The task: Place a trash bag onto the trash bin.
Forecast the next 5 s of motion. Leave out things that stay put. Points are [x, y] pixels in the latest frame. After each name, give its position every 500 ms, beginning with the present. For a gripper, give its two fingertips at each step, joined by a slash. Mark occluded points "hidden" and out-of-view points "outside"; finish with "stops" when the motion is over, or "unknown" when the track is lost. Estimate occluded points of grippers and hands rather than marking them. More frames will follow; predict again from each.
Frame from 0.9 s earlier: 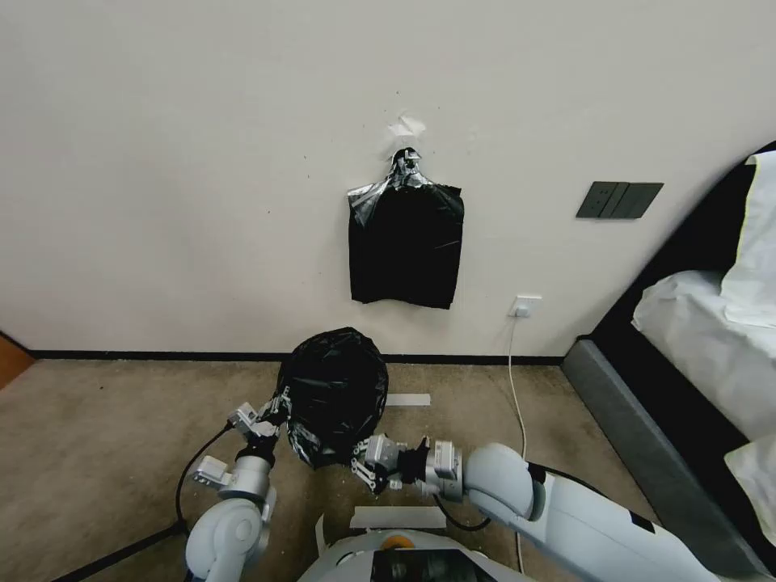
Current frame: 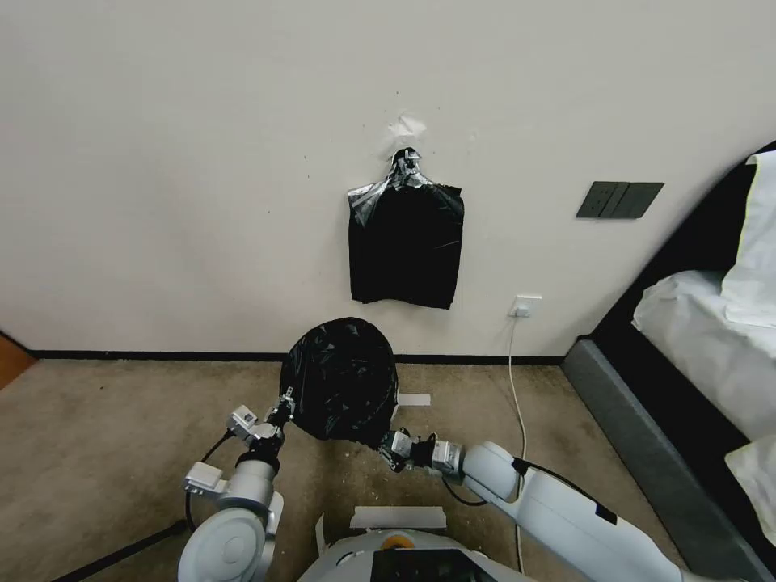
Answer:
bin lined with black trash bag: [341, 382] [345, 391] [350, 399] [354, 403] [358, 405] [356, 407] [373, 433] [381, 446] stops
robot's left gripper: [291, 382]/[293, 380] [276, 383]/[278, 381] [305, 380]/[308, 379] [313, 382]/[316, 381] [318, 382]/[321, 382] [317, 387]/[320, 386] [334, 412]/[336, 411] [343, 423]/[348, 422] [326, 422]/[350, 417] [273, 389]/[311, 388] [260, 391]/[298, 389]
robot's right gripper: [361, 442]/[361, 442] [389, 436]/[381, 462] [417, 336]/[391, 359] [358, 383]/[353, 389] [358, 401]/[358, 401] [357, 397]/[357, 397] [382, 364]/[372, 371] [407, 371]/[378, 391] [407, 373]/[372, 397] [465, 375]/[427, 384] [475, 393]/[436, 398]

